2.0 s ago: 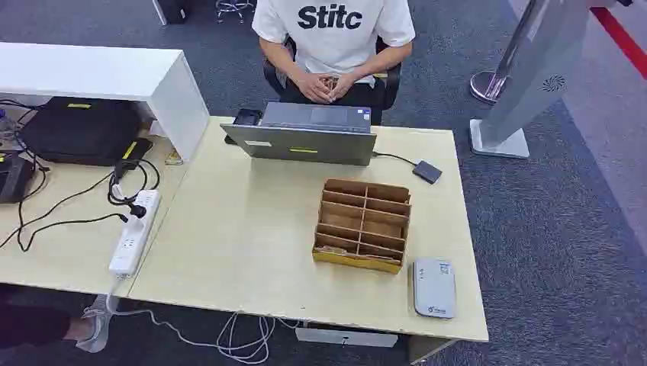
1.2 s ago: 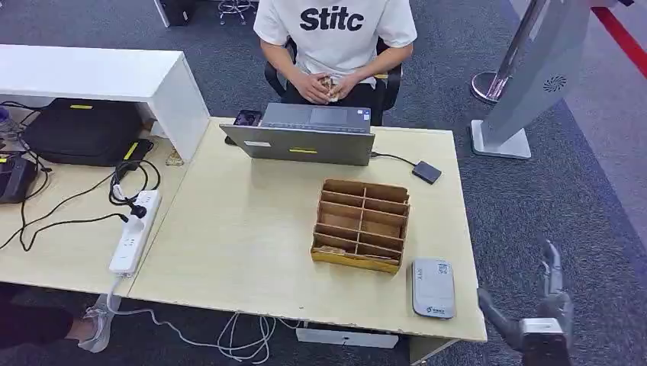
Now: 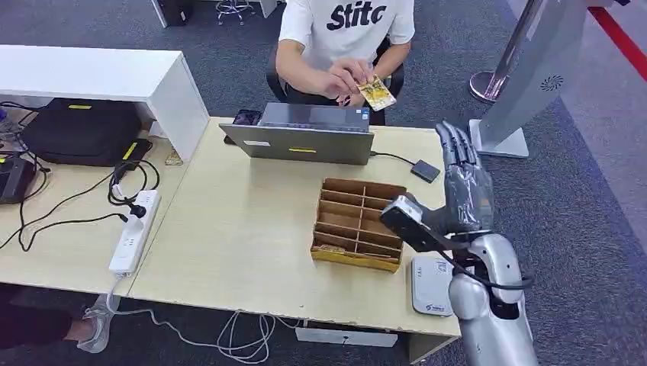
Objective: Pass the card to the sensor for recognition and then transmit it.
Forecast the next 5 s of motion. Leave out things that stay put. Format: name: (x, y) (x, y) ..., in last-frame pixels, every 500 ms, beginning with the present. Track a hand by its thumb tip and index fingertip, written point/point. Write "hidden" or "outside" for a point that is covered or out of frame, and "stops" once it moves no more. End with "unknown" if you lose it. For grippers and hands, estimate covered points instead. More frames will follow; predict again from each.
yellow printed card: (376, 93) (419, 134) (425, 150) (421, 147) (412, 196) (448, 255) (461, 284) (451, 292) (449, 296) (445, 280) (411, 179)
robot hand: (406, 197)/(439, 124) (417, 157)/(442, 83) (419, 160)/(437, 119) (418, 149)/(424, 136) (409, 195)/(414, 182) (445, 253)/(451, 241) (457, 283)/(464, 270) (447, 290)/(452, 279) (445, 294)/(450, 283) (441, 279)/(446, 268) (407, 177)/(412, 163)
human hand on the left: (360, 84)/(367, 80) (402, 120)/(409, 117) (407, 138)/(414, 137) (395, 121)/(402, 118) (340, 74)/(347, 79) (333, 77)/(331, 90) (332, 81)/(327, 95) (332, 82)/(330, 96) (333, 83)/(331, 97) (333, 82)/(331, 96) (322, 75)/(326, 70)
human hand on the right: (344, 95)/(340, 103) (353, 90)/(346, 101) (354, 90)/(346, 101) (350, 91)/(343, 101) (335, 94)/(333, 101) (328, 88)/(328, 98) stops

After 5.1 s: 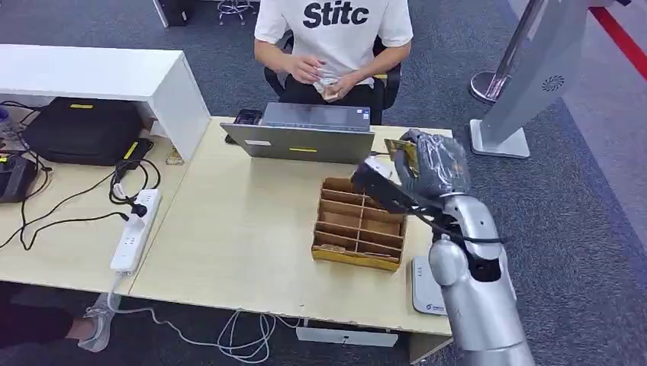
yellow printed card: (402, 155) (414, 136) (416, 120) (345, 61) (326, 83) (324, 96) stops
robot hand: (399, 153)/(404, 138) (409, 142)/(416, 122) (406, 134)/(421, 103) (379, 167)/(402, 90) (351, 223)/(363, 147) (340, 273)/(344, 200) (350, 285)/(355, 215) (366, 286)/(374, 221) (369, 289)/(379, 225) stops
human hand on the left: (319, 73)/(325, 64) (344, 93)/(350, 88) (400, 114)/(406, 107) (338, 60)/(343, 68) (319, 82)/(315, 89) (319, 94)/(315, 100) stops

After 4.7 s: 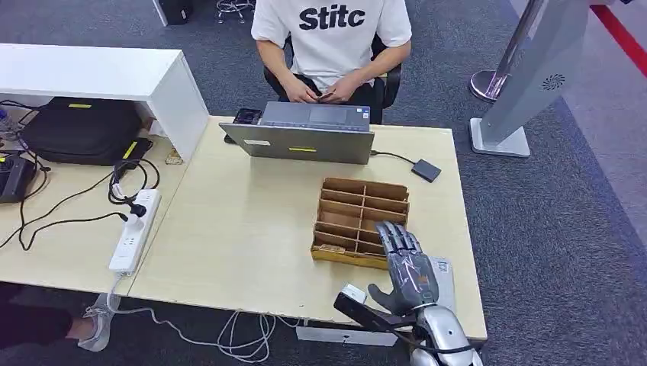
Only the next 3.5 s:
yellow card: (380, 260) (380, 260) (380, 260) (380, 260) (380, 258) (379, 252) (375, 203) (371, 143)
robot hand: (370, 286)/(379, 224) (373, 284)/(381, 223) (371, 282)/(376, 222) (376, 277)/(378, 222) (380, 267)/(379, 240) (380, 258)/(377, 241) (376, 207)/(375, 192) (371, 146)/(372, 130)
human hand on the left: (317, 97)/(314, 103) (317, 97)/(314, 103) (317, 97)/(314, 103) (317, 97)/(314, 103) (317, 97)/(314, 103) (317, 97)/(314, 103) (312, 81)/(310, 88) (304, 61)/(305, 70)

